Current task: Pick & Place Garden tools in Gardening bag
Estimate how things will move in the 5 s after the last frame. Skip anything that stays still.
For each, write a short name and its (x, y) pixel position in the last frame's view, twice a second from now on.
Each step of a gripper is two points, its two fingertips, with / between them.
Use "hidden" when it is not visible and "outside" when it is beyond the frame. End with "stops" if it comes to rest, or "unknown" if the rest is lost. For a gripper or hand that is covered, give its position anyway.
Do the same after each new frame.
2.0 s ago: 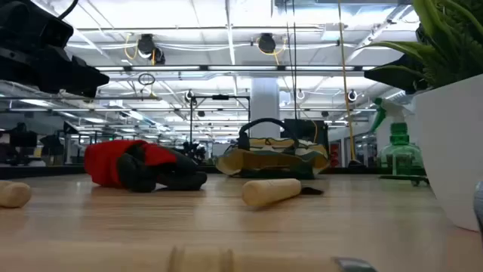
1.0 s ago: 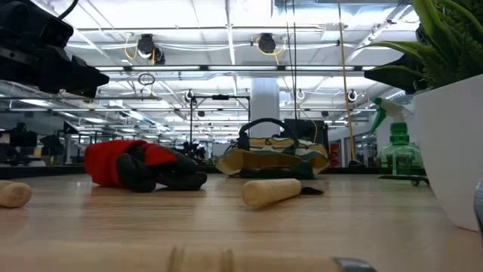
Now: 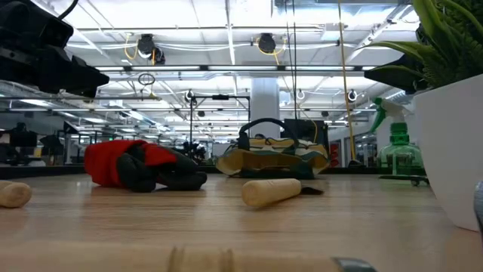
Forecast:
robot's left gripper: (107, 80)/(104, 79) (107, 80)/(104, 79) (107, 80)/(104, 79) (107, 80)/(104, 79) (107, 80)/(104, 79) (107, 80)/(104, 79) (107, 80)/(104, 79) (107, 80)/(104, 79) (107, 80)/(104, 79) (113, 62)/(110, 61) (117, 46)/(115, 44)

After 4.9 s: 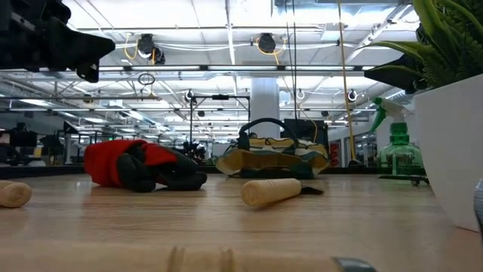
robot's left gripper: (114, 45)/(112, 43) (122, 34)/(120, 32) (140, 30)/(137, 26) (193, 64)/(196, 62) (220, 115)/(225, 117) (227, 141)/(232, 145) (228, 154)/(233, 159) (222, 145)/(229, 150) (219, 145)/(226, 149) (230, 140)/(237, 143) (238, 152)/(239, 153)
robot's right gripper: (367, 88)/(367, 88) (366, 75)/(366, 75) (367, 32)/(362, 38) (327, 60)/(324, 64) (310, 63)/(308, 67) (310, 62)/(308, 66) (310, 63)/(308, 67) (311, 66)/(309, 70) stops

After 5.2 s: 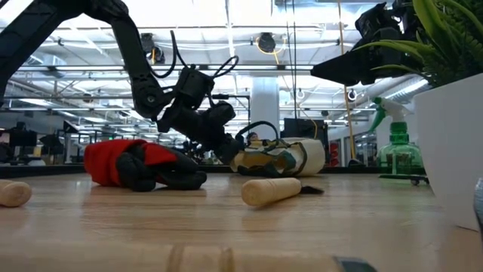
beige and green gardening bag: (278, 156) (283, 152) (284, 157) (284, 158) (283, 158) (283, 158) (283, 158) (285, 158) (285, 157) (279, 151) (273, 144)
robot's left gripper: (239, 152)/(240, 152) (246, 136)/(246, 136) (239, 127)/(239, 127) (230, 147)/(236, 156) (232, 157)/(238, 166) (233, 151)/(239, 158) (236, 145)/(242, 153) (241, 149)/(246, 156) (245, 150)/(245, 151) (242, 140)/(242, 141) (238, 108)/(238, 108)
robot's right gripper: (313, 70)/(311, 73) (313, 69)/(311, 73) (314, 77)/(312, 80) (314, 75)/(311, 78) (314, 74)/(311, 76) (314, 74)/(311, 76) (314, 74)/(311, 76) (314, 74)/(311, 76) (314, 74)/(311, 76) (314, 74)/(311, 76) (319, 98)/(315, 99)

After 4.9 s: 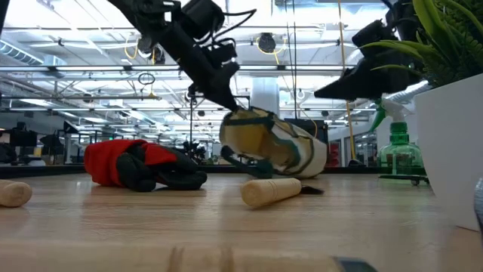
beige and green gardening bag: (273, 144) (274, 144) (275, 144) (277, 144) (277, 142) (279, 138) (285, 132) (275, 127) (272, 130) (271, 133) (273, 134)
robot's left gripper: (238, 109)/(238, 109) (241, 107)/(241, 107) (238, 110)/(238, 110) (238, 109)/(238, 109) (241, 108)/(241, 108) (245, 107)/(245, 107) (244, 83)/(244, 83) (228, 92)/(228, 91) (219, 97)/(219, 96) (218, 110)/(221, 107) (231, 100)/(233, 98)
robot's right gripper: (319, 92)/(315, 94) (312, 123)/(310, 121) (317, 138)/(314, 132) (322, 139)/(323, 131) (323, 137)/(324, 136) (316, 112)/(316, 112) (330, 118)/(330, 118) (323, 99)/(323, 99) (323, 108)/(323, 108) (320, 118)/(320, 118) (318, 115)/(321, 122)

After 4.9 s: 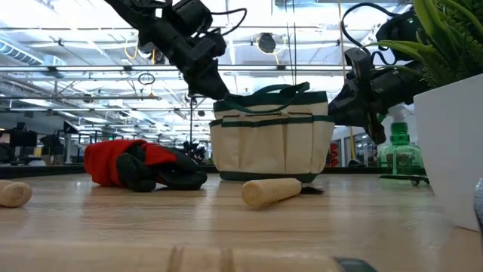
robot's left gripper: (229, 102)/(231, 98) (246, 83)/(246, 83) (263, 80)/(263, 84) (269, 79)/(270, 84) (272, 87)/(273, 95) (263, 81)/(267, 88) (247, 102)/(252, 104) (227, 68)/(230, 66) (193, 67)/(197, 64) (167, 92)/(171, 89) (152, 124)/(154, 122)
robot's right gripper: (318, 116)/(321, 121) (319, 109)/(321, 116) (323, 103)/(325, 112) (324, 107)/(326, 116) (324, 107)/(326, 116) (324, 107)/(326, 116) (324, 107)/(326, 116) (327, 85)/(327, 94) (331, 64)/(330, 73) stops

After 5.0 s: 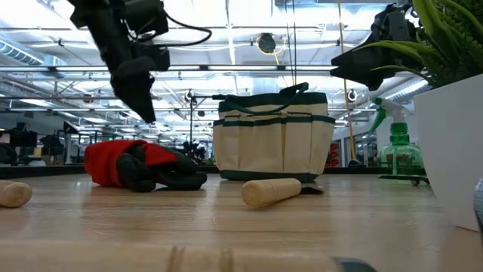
green spray bottle: (398, 144) (398, 144) (398, 144) (398, 144) (397, 143) (390, 139) (384, 135) (366, 122) (309, 79) (285, 70) (286, 95)
robot's left gripper: (152, 124)/(154, 122) (148, 137)/(151, 135) (155, 133)/(158, 132) (161, 130)/(164, 128) (175, 121)/(178, 118) (175, 121)/(177, 118) (175, 121)/(177, 119) (182, 115)/(185, 111) (219, 62)/(220, 58) (235, 83)/(237, 81) (236, 91)/(238, 89)
robot's right gripper: (332, 61)/(331, 70) (332, 76)/(335, 82) (332, 67)/(334, 69) (365, 70)/(364, 72) (380, 101)/(380, 99) (387, 109)/(386, 107) (386, 108)/(386, 108) (355, 83)/(356, 84) (317, 45)/(318, 46) (294, 33)/(293, 35) (285, 49)/(284, 50)

